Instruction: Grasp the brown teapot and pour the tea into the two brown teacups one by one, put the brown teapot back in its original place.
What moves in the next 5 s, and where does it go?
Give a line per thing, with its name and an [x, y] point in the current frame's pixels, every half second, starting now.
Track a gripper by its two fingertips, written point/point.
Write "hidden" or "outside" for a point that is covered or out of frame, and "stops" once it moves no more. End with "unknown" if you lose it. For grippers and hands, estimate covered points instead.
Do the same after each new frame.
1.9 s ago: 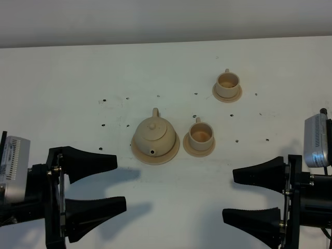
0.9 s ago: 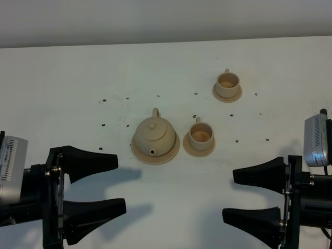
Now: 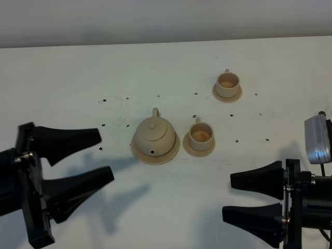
left gripper: [100, 135]/[112, 173] [91, 133]/[105, 161] [92, 136]/[105, 159] [86, 140]/[98, 160] [70, 142]/[83, 159] [65, 144]/[78, 159] [64, 143]/[77, 158] [56, 135]/[70, 149] [38, 109]/[53, 121] [36, 64]/[49, 75] [45, 26]/[53, 44]
right gripper: [231, 181]/[223, 214] [246, 141]/[239, 158] [300, 144]/[291, 156] outside outside outside outside outside outside outside outside

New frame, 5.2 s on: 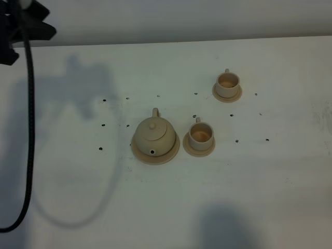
left gripper: [48, 11]/[55, 32] [90, 57]/[86, 72] [105, 56]/[96, 69] [137, 76]/[127, 86] [157, 92]/[146, 99] [163, 99]/[150, 105] [166, 105]/[153, 110] [164, 110]/[151, 113] [157, 111]/[151, 114] [152, 112]/[147, 114] [148, 112]/[143, 114]

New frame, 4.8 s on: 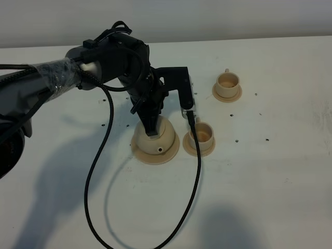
left gripper: [150, 112]/[145, 114] [145, 112]/[141, 115] [140, 112]/[136, 116] [135, 116]/[131, 120] [133, 119]/[130, 124] [131, 122]/[129, 127] [131, 118]/[127, 125] [129, 102]/[124, 114] [125, 101]/[119, 114] [125, 103]/[119, 116] [128, 107]/[121, 121]

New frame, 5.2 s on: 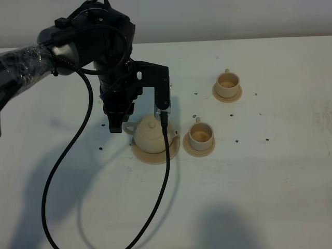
left gripper: [129, 109]/[122, 123] [131, 113]/[124, 126] [131, 116]/[125, 130] [132, 119]/[126, 132] [133, 121]/[127, 133] [133, 122]/[128, 133] [133, 123]/[128, 133] [132, 124]/[129, 132] [132, 125]/[129, 131] [132, 126]/[130, 130] [133, 126]/[132, 130]

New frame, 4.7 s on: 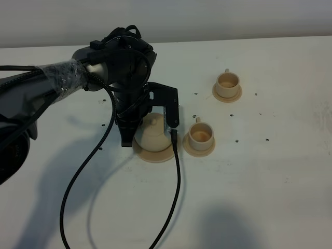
brown teapot: [154, 132] [156, 132] [151, 124] [153, 107] [157, 89] [171, 77] [190, 76] [193, 64] [196, 52] [202, 51] [202, 52]
left gripper: [132, 126]/[131, 130] [134, 126]/[132, 130] [130, 118]/[128, 122] [132, 102]/[131, 107] [137, 87]/[136, 91] [152, 76]/[151, 80] [172, 75]/[171, 79] [175, 65]/[174, 69] [178, 56]/[177, 60] [183, 53]/[183, 57] [184, 52]/[183, 56]

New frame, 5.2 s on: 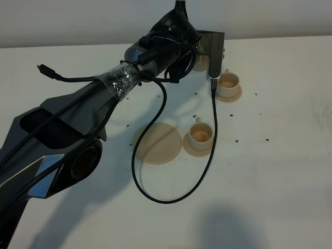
brown teapot: [202, 54] [206, 56] [208, 56] [208, 55] [212, 54] [213, 52] [211, 53] [211, 55] [212, 54] stops
left gripper: [183, 52]/[183, 57] [189, 50]/[188, 54] [191, 47]/[190, 51] [192, 44]/[190, 49] [197, 43]/[195, 47] [199, 40]/[197, 44] [198, 40]/[196, 44] [198, 41]/[196, 45] [200, 41]/[197, 44] stops

